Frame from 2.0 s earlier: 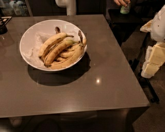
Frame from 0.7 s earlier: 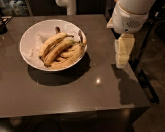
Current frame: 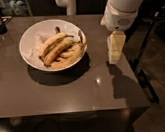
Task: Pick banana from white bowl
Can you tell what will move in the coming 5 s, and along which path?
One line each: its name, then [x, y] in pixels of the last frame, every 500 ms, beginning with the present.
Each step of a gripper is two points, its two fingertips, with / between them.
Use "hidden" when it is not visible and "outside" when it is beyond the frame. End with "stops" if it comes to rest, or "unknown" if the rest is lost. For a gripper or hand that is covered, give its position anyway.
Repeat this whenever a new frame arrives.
white robot gripper with padded fingers: [113, 62]/[110, 43] [101, 56]/[98, 38] [95, 54]/[91, 36] [90, 51]/[86, 34] [82, 47]/[78, 30] [75, 46]/[73, 29] [69, 44]/[67, 29] [68, 47]/[66, 33] [68, 50]/[66, 35] [69, 52]/[66, 38] [69, 53]/[66, 40]

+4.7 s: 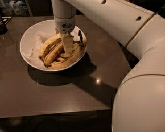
spotted yellow banana with green stem: [59, 50] [59, 51] [59, 52] [59, 53] [60, 52] [61, 49] [63, 47] [63, 44] [64, 41] [61, 38] [58, 34]
white robot gripper with padded fingers: [69, 53]/[66, 39] [69, 53]/[66, 41] [70, 53]/[67, 43] [70, 53]/[68, 46] [70, 52]/[68, 45] [71, 49]/[69, 42] [73, 46]/[70, 38] [73, 43]/[70, 35] [73, 39]/[69, 31] [72, 36]/[67, 27] [69, 32]/[64, 22]

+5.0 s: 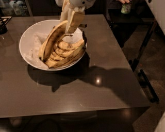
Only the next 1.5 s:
spotted yellow banana with green stem: [58, 34] [61, 39] [63, 43] [65, 46]
white robot gripper with padded fingers: [69, 32]/[64, 22] [73, 37]/[68, 26] [77, 42]/[71, 30] [79, 46]/[74, 33]

